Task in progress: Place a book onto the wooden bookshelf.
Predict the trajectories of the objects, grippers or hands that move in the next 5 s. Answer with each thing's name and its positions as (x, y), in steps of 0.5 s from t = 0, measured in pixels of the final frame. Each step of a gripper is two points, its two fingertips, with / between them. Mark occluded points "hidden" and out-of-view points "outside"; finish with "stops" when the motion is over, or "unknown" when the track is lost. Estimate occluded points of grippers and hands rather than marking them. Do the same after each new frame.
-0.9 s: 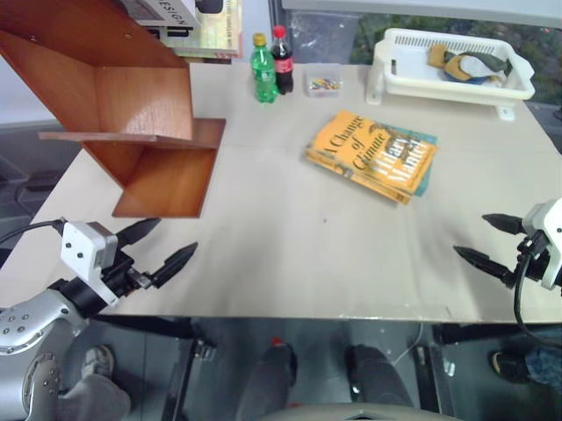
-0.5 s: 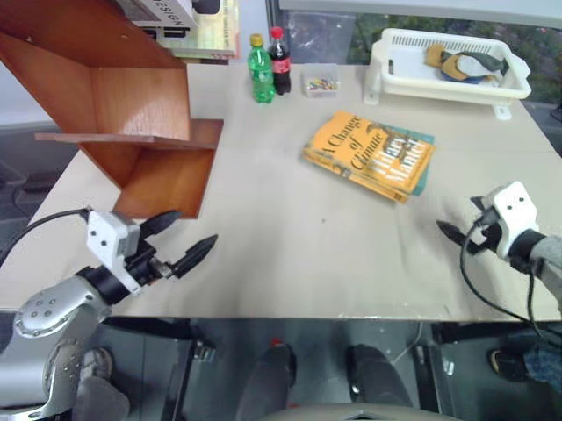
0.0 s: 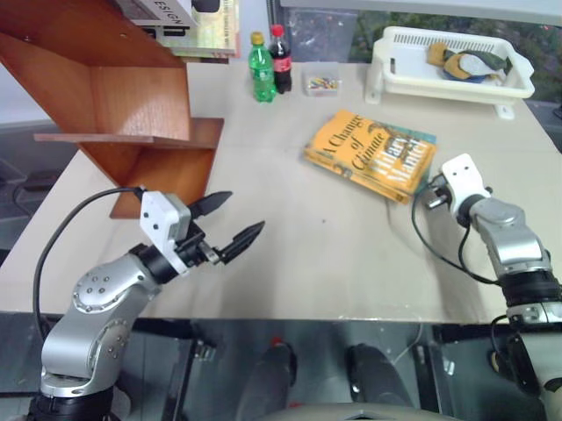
orange book: (371, 155) (357, 156) (346, 152) (344, 152) (344, 152) (344, 152) (340, 154) (335, 164) (335, 167) (335, 169) (330, 163)
teal book: (378, 157) (367, 158) (360, 156) (359, 156) (359, 156) (359, 156) (355, 161) (350, 171) stops
left gripper: (233, 192)/(265, 221) (234, 195)/(267, 224) (232, 191)/(266, 214) (241, 194)/(275, 214) (239, 199)/(272, 218) (237, 199)/(271, 219) (236, 199)/(270, 219) (238, 196)/(268, 215) (262, 181)/(273, 200) (285, 165)/(278, 184) (297, 162)/(287, 181)
right gripper: (430, 176)/(419, 188) (398, 192)/(392, 197) (349, 212)/(342, 216) (366, 203)/(361, 208) (373, 201)/(366, 208) (368, 198)/(359, 209) (360, 202)/(356, 208) (351, 216)/(344, 225) (371, 206)/(354, 230) (391, 196)/(364, 234) (400, 190)/(369, 230)

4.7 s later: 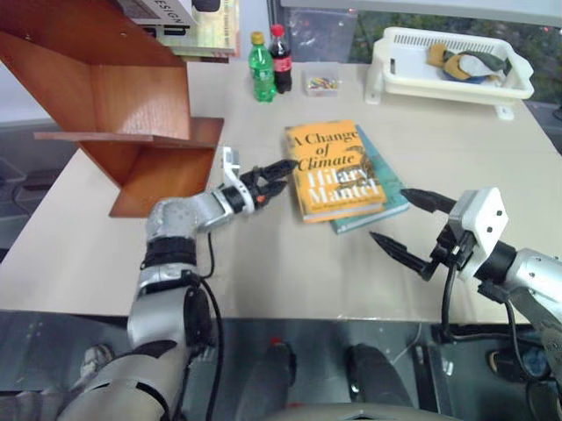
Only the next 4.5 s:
orange book: (335, 169) (327, 159) (320, 149) (305, 133) (263, 99) (188, 93) (125, 111) (98, 127) stops
teal book: (350, 175) (350, 175) (351, 175) (351, 175) (351, 175) (346, 174) (336, 174) (331, 175) (334, 175) (338, 175)
left gripper: (299, 162)/(288, 183) (296, 162)/(287, 179) (294, 161)/(286, 175) (283, 151)/(276, 163) (236, 101)/(231, 120) (157, 85)/(155, 107) (94, 103)/(93, 123) (87, 127)/(93, 152) (143, 161)/(164, 186) (200, 194)/(234, 221)
right gripper: (400, 191)/(369, 232) (400, 190)/(369, 230) (401, 188)/(369, 228) (399, 185)/(367, 224) (386, 174)/(359, 214) (370, 161)/(348, 205) (355, 141)/(335, 195) (352, 141)/(332, 195) (357, 162)/(338, 209) (362, 182)/(344, 223)

